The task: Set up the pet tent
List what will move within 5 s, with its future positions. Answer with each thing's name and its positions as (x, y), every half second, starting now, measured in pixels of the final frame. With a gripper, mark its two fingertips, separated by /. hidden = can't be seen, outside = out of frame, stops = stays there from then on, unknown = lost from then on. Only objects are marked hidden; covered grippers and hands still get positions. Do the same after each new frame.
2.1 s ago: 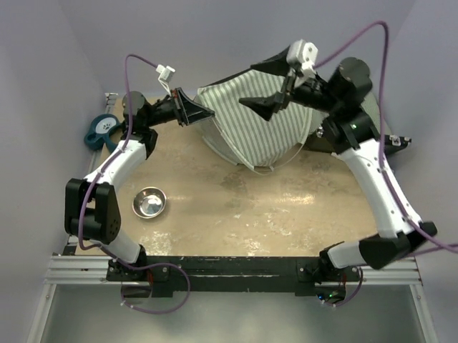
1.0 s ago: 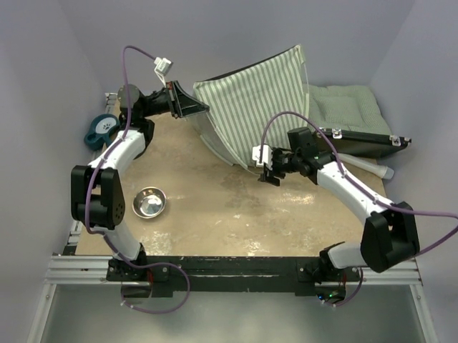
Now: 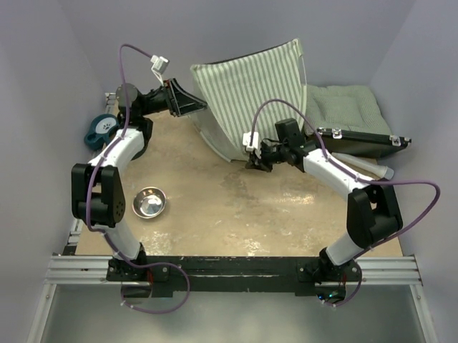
green striped pet tent: (252, 102) (221, 86) (218, 82) (222, 80) (231, 84) (258, 75) (252, 69) (239, 75) (228, 95) (221, 112) (218, 116)
robot's left gripper: (206, 103)/(206, 105) (152, 68)/(167, 85) (210, 128)/(210, 148) (212, 149)/(212, 156) (217, 145)/(217, 145) (219, 125)/(222, 142) (213, 116)/(214, 132) (219, 128)/(219, 128) (221, 113)/(221, 113) (195, 80)/(195, 80) (200, 69)/(211, 75)
robot's right gripper: (246, 166)/(246, 165) (232, 131)/(232, 131) (228, 121)/(228, 121) (226, 120)/(227, 120) (225, 95)/(227, 88) (223, 91)/(224, 89) (222, 98)/(223, 98) (221, 107)/(221, 105) (253, 49)/(272, 28) (284, 47)/(309, 34) (303, 85)/(323, 76)

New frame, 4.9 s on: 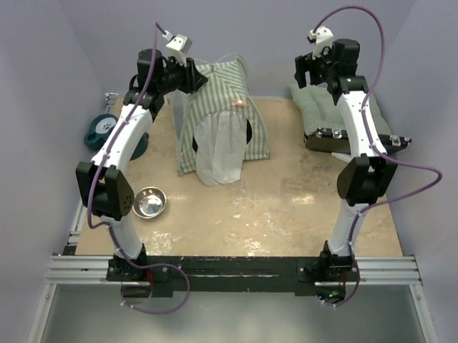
green checked cushion: (342, 112) (342, 112) (342, 112) (316, 72) (271, 109) (250, 151) (238, 179) (239, 179) (238, 174) (234, 171) (227, 176)
robot's left gripper: (202, 76)/(207, 78) (192, 57)/(210, 71) (182, 53)/(204, 69) (167, 52)/(192, 68) (123, 63)/(154, 76) (146, 103)/(166, 111) (196, 138)/(202, 168) (237, 154)/(235, 179) (240, 168)/(240, 168) (225, 143)/(225, 143) (195, 158)/(195, 158)
robot's right gripper: (297, 76)/(318, 66) (305, 104)/(324, 95) (315, 110)/(316, 110) (321, 54)/(321, 54) (294, 107)/(294, 107) (247, 171)/(247, 171) (246, 168)/(246, 168) (249, 171)/(249, 169) (262, 141)/(282, 108) (290, 124)/(319, 109) (281, 145)/(305, 132)

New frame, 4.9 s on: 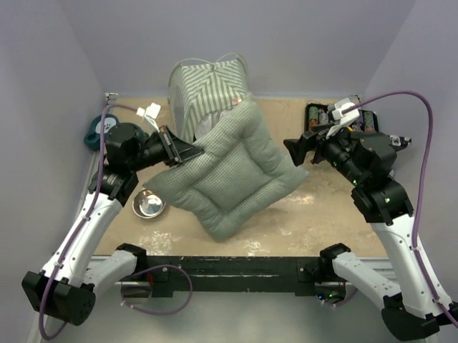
green checked cushion: (229, 171) (212, 209) (212, 209) (215, 207) (221, 213) (221, 207) (213, 183) (211, 164) (227, 161) (231, 174) (231, 165)
robot's left gripper: (202, 149)/(203, 149) (180, 196)/(180, 196) (181, 196)/(181, 196) (202, 198)/(202, 198) (228, 202)/(228, 202) (227, 188)/(227, 188) (219, 160)/(219, 160) (201, 149)/(201, 149) (203, 153)/(203, 153) (207, 158)/(207, 158) (207, 157)/(208, 157)
robot's right gripper: (285, 140)/(311, 127) (260, 188)/(275, 183) (247, 214)/(265, 217) (240, 215)/(240, 215) (245, 213)/(245, 212) (243, 199)/(243, 199) (230, 166)/(230, 166) (226, 151)/(226, 151) (238, 129)/(257, 129) (263, 149)/(279, 152) (244, 128)/(245, 128)

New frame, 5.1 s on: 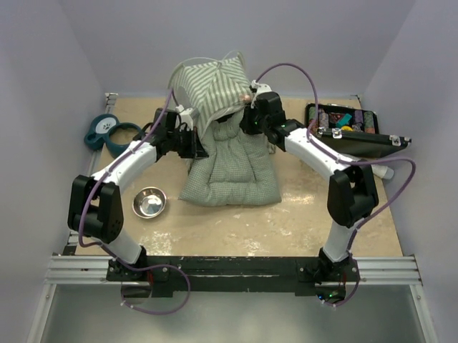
green striped pet tent: (221, 112) (222, 112) (222, 112) (222, 111) (221, 110) (222, 111) (221, 109) (215, 94) (214, 93) (216, 97) (215, 102)
green checked cushion: (231, 163) (232, 164) (233, 164) (234, 160) (237, 158) (238, 159) (237, 155) (230, 129) (225, 123) (222, 121) (219, 123)
robot's left gripper: (208, 156)/(208, 156) (209, 154)/(209, 154) (209, 155)/(209, 155) (209, 153)/(209, 153) (205, 150)/(209, 150) (185, 171)/(202, 173) (200, 200)/(207, 200) (212, 162)/(212, 162) (209, 137)/(209, 137) (200, 121)/(200, 121) (196, 127)/(196, 127)
robot's right gripper: (242, 125)/(245, 125) (241, 129)/(264, 126) (262, 152)/(280, 152) (253, 132)/(253, 132) (242, 126)/(257, 123) (272, 151)/(292, 147) (272, 174)/(286, 168) (260, 147)/(260, 147) (249, 126)/(249, 126) (237, 110)/(240, 109) (245, 138)/(261, 134)

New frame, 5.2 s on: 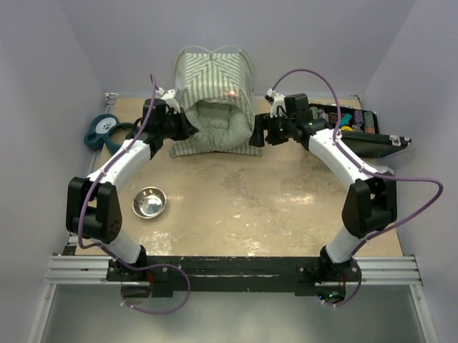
robot's left gripper: (196, 130)/(196, 130) (197, 131)/(197, 131) (197, 131)/(197, 131) (199, 130)/(199, 130) (204, 117)/(204, 117) (188, 129)/(200, 134) (197, 114)/(207, 125) (230, 131)/(234, 136) (233, 126)/(242, 136) (201, 114)/(208, 125) (193, 130)/(194, 134)
robot's right gripper: (249, 143)/(264, 140) (238, 138)/(244, 137) (242, 129)/(253, 126) (242, 132)/(242, 132) (233, 114)/(233, 113) (236, 129)/(246, 123) (230, 129)/(248, 116) (255, 119)/(271, 111) (261, 116)/(278, 108) (259, 124)/(275, 116) (258, 127)/(273, 120)

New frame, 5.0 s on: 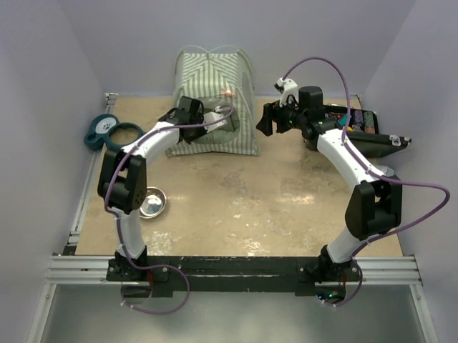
green checked cushion: (213, 126) (209, 128) (205, 131) stops
robot's left gripper: (193, 132)/(194, 135) (188, 132)/(190, 140) (192, 109)/(201, 130) (188, 118)/(203, 144) (187, 131)/(205, 147) (184, 106)/(203, 115) (191, 113)/(191, 113) (217, 121)/(222, 134) (187, 129)/(199, 138) (176, 108)/(192, 113) (189, 110)/(189, 110)
robot's right gripper: (258, 127)/(273, 120) (258, 128)/(273, 121) (259, 126)/(275, 118) (258, 123)/(277, 109) (256, 122)/(275, 108) (255, 117)/(273, 105) (256, 116)/(273, 104) (255, 116)/(272, 103) (255, 118)/(271, 106) (255, 118)/(271, 106) (258, 116)/(274, 105)

